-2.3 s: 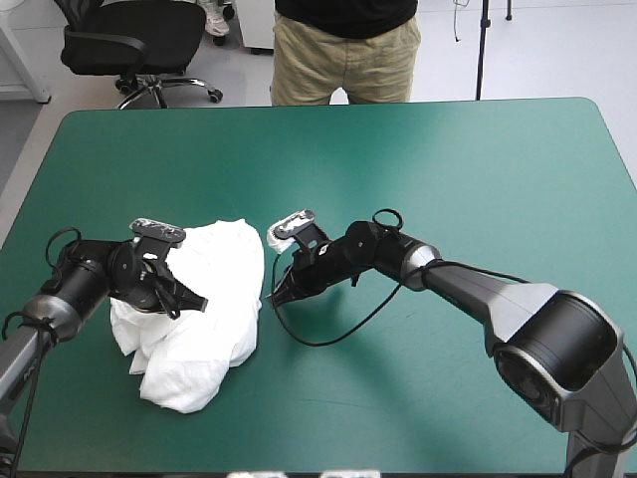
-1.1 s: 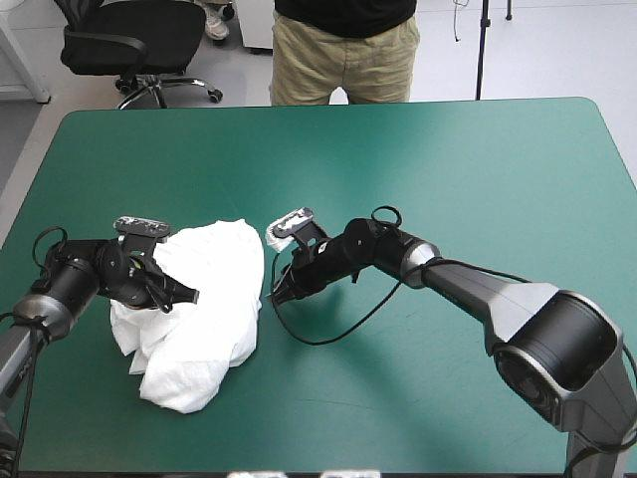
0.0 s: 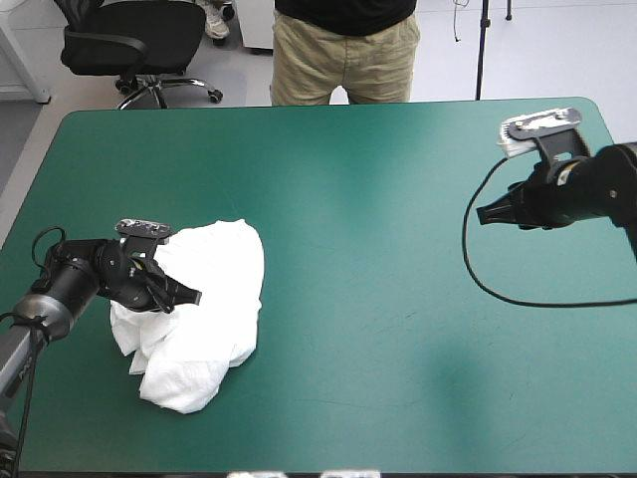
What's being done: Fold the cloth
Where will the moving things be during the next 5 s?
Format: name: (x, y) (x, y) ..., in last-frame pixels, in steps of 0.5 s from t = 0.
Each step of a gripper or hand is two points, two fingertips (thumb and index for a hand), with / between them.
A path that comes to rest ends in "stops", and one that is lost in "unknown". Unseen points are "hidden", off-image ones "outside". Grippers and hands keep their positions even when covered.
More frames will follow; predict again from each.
white T-shirt: (193, 310) (193, 310) (250, 308) (308, 312) (345, 337) stops
left gripper: (145, 298)/(176, 301) (181, 290)/(187, 292) (249, 294)/(253, 297) (315, 308)/(319, 311) (348, 337)/(361, 349) (305, 295)/(337, 316) (242, 290)/(281, 302) (227, 334)/(267, 345) (246, 345)/(270, 355) (262, 351)/(267, 354) (263, 351)/(267, 354)
right gripper: (509, 221)/(513, 189) (538, 222)/(544, 189) (541, 222)/(548, 188) (543, 221)/(550, 187) (543, 221)/(550, 187) (543, 221)/(550, 187) (542, 221)/(549, 187) (540, 221)/(547, 188) (538, 222)/(545, 188) (515, 239)/(528, 208) (464, 279)/(490, 256)

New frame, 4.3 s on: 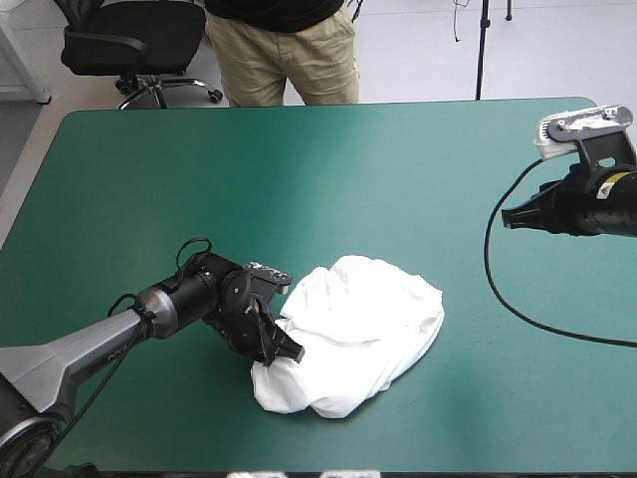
white T-shirt: (345, 336) (345, 336) (345, 336) (345, 336) (342, 307) (330, 225) (319, 126) (317, 142) (318, 213) (321, 248) (325, 284)
left gripper: (262, 351)/(267, 354) (263, 351)/(267, 354) (264, 351)/(268, 354) (264, 352)/(268, 354) (257, 307)/(261, 309) (225, 183)/(230, 186) (147, 59)/(152, 63) (111, 73)/(116, 79) (147, 144)/(152, 150) (185, 185)/(189, 190) (223, 226)/(227, 229)
right gripper: (536, 222)/(543, 188) (485, 262)/(506, 236) (434, 302)/(468, 284) (419, 309)/(444, 296) (424, 282)/(434, 276) (438, 184)/(442, 180) (492, 58)/(496, 53) (523, 57)/(527, 50) (493, 127)/(497, 119) (461, 170)/(466, 165) (430, 214)/(435, 211)

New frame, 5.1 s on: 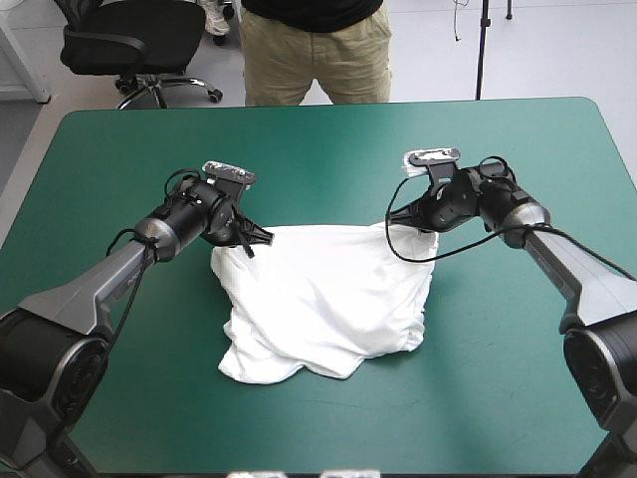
white T-shirt: (325, 293) (325, 293) (325, 293) (325, 293) (325, 293) (326, 292) (327, 292) (330, 290) (343, 283) (373, 178) (317, 116)
left gripper: (233, 237)/(237, 239) (207, 234)/(229, 235) (181, 230)/(221, 230) (181, 320)/(224, 323) (212, 365)/(250, 373) (219, 365)/(245, 371) (226, 365)/(240, 369) (234, 354)/(239, 356) (241, 304)/(245, 306) (199, 152)/(203, 156) (76, 22)/(82, 23)
right gripper: (422, 225)/(427, 223) (440, 227)/(441, 211) (458, 229)/(454, 199) (464, 231)/(458, 198) (464, 231)/(458, 198) (450, 231)/(448, 209) (436, 230)/(438, 220) (425, 228)/(430, 226) (425, 219)/(430, 217) (448, 126)/(453, 121) (522, 19)/(528, 18)

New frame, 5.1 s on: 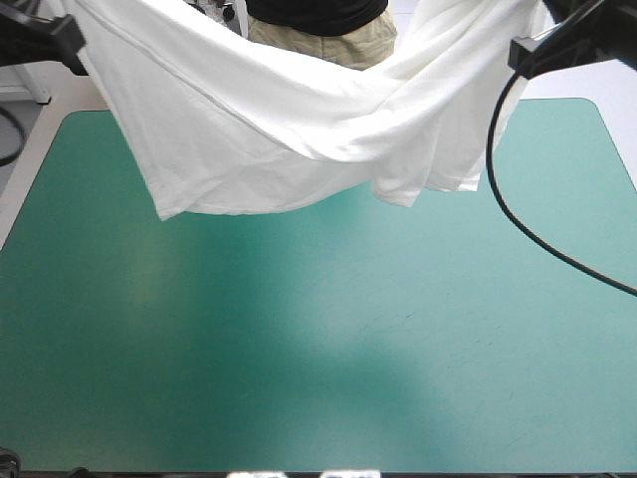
white T-shirt: (304, 108) (322, 170) (340, 232) (349, 272) (344, 274) stops
left gripper: (52, 0)/(58, 0) (116, 86)/(122, 87) (181, 172)/(186, 174) (218, 226)/(223, 229) (210, 230)/(215, 232) (189, 219)/(215, 219) (198, 242)/(240, 240) (223, 313)/(264, 318) (238, 354)/(265, 361) (254, 364)/(260, 367) (257, 365)/(262, 367)
right gripper: (538, 0)/(543, 0) (501, 69)/(506, 68) (464, 138)/(469, 135) (439, 188)/(444, 184) (433, 205)/(438, 201) (440, 206)/(451, 194) (452, 203)/(466, 183) (457, 205)/(468, 185) (459, 206)/(471, 186) (462, 219)/(482, 199) (465, 276)/(498, 262)

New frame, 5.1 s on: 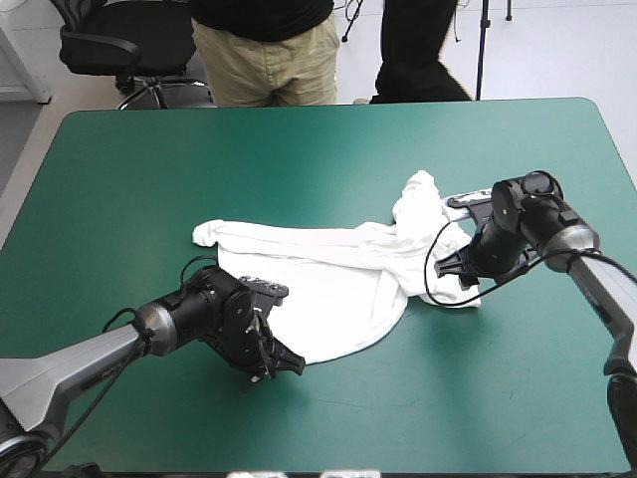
white T-shirt: (341, 276) (341, 276) (343, 273) (345, 242) (332, 182) (319, 182) (332, 242) (346, 302) (347, 310) stops
left gripper: (257, 365)/(262, 367) (257, 365)/(262, 367) (255, 352)/(260, 354) (231, 244)/(236, 247) (172, 74)/(177, 79) outside outside (209, 172)/(214, 174) (208, 183)/(213, 185) (181, 174)/(210, 170) (146, 185)/(185, 175)
right gripper: (466, 287)/(500, 274) (460, 301)/(494, 292) (465, 285)/(471, 283) (480, 199)/(485, 196) (516, 58)/(521, 52) outside outside (435, 161)/(440, 159) (430, 173)/(436, 171) (434, 177)/(457, 168) (459, 210)/(474, 190)
human hand: outside outside outside outside outside (185, 1)/(191, 9) (181, 10)/(188, 19) (177, 19)/(185, 28) (157, 57)/(164, 67) (133, 69)/(139, 80) (115, 68)/(118, 78)

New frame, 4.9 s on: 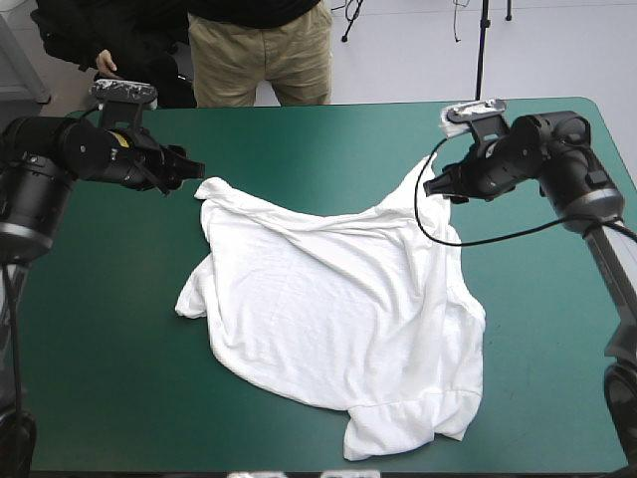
white T-shirt: (347, 309) (347, 309) (347, 309) (348, 308) (354, 304) (387, 291) (450, 276) (462, 260) stops
left gripper: (147, 176)/(187, 166) (136, 258)/(168, 244) (137, 268)/(169, 253) (138, 274)/(170, 258) (138, 273)/(169, 256) (139, 273)/(170, 256) (139, 273)/(171, 256) (139, 274)/(171, 257) (138, 281)/(171, 264) (134, 287)/(168, 271) (163, 262)/(193, 259)
right gripper: (456, 201)/(472, 181) (481, 286)/(493, 260) (477, 315)/(494, 298) (474, 335)/(491, 326) (493, 328)/(498, 326) (554, 305)/(559, 303) (615, 232)/(620, 230) (602, 197)/(610, 196) (577, 197)/(603, 195) (505, 243)/(534, 230) (444, 293)/(473, 271)

